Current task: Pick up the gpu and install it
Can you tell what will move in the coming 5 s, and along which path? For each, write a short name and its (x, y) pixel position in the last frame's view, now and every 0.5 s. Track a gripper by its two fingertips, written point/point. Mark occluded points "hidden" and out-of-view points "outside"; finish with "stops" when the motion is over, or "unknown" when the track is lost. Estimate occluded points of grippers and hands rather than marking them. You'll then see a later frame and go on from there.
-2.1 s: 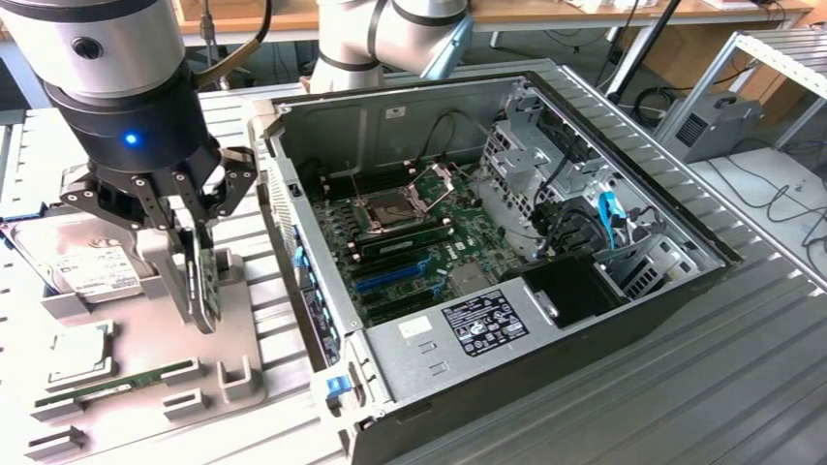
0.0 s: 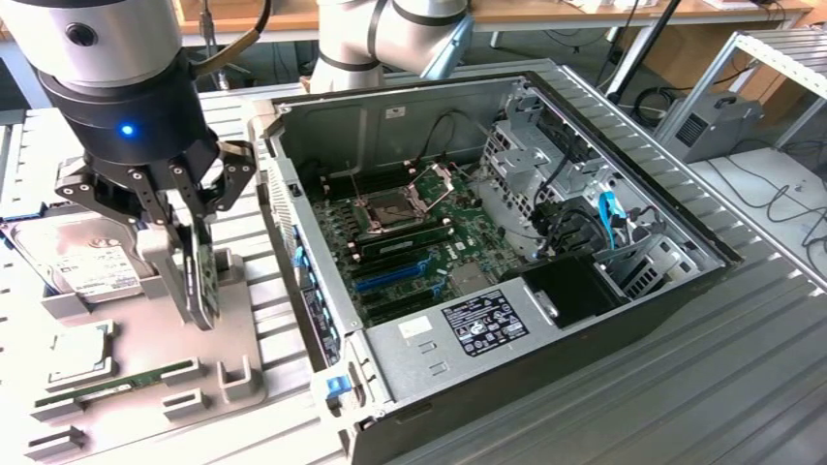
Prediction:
green graphics card: (202, 275) (201, 274) (201, 274) (201, 273) (200, 272) (199, 269) (198, 267) (198, 266) stops

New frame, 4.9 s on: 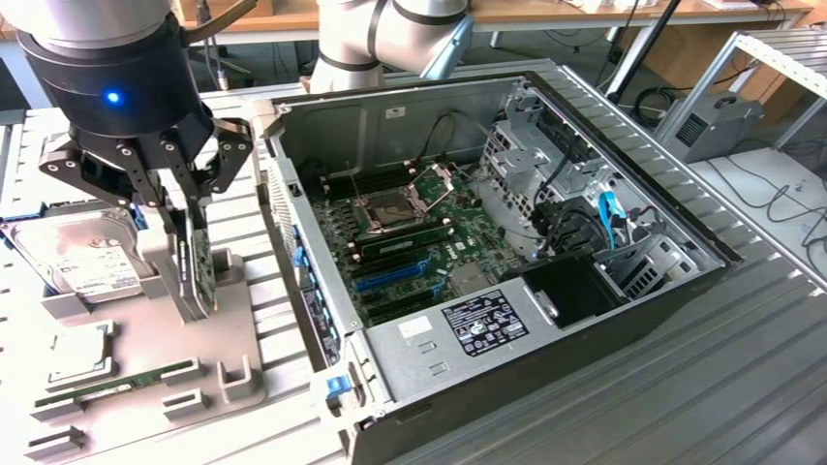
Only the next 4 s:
green graphics card: (196, 260) (196, 258) (196, 257) (195, 256) (194, 253) (193, 250) (187, 241) (183, 236) (182, 234)
gripper: (200, 223)/(179, 226) (199, 221)/(179, 225) (198, 220)/(178, 223) (198, 218)/(177, 222) (197, 217)/(177, 220) (196, 212)/(175, 215) (190, 201)/(167, 205) (186, 192)/(163, 195) (185, 189)/(161, 192)

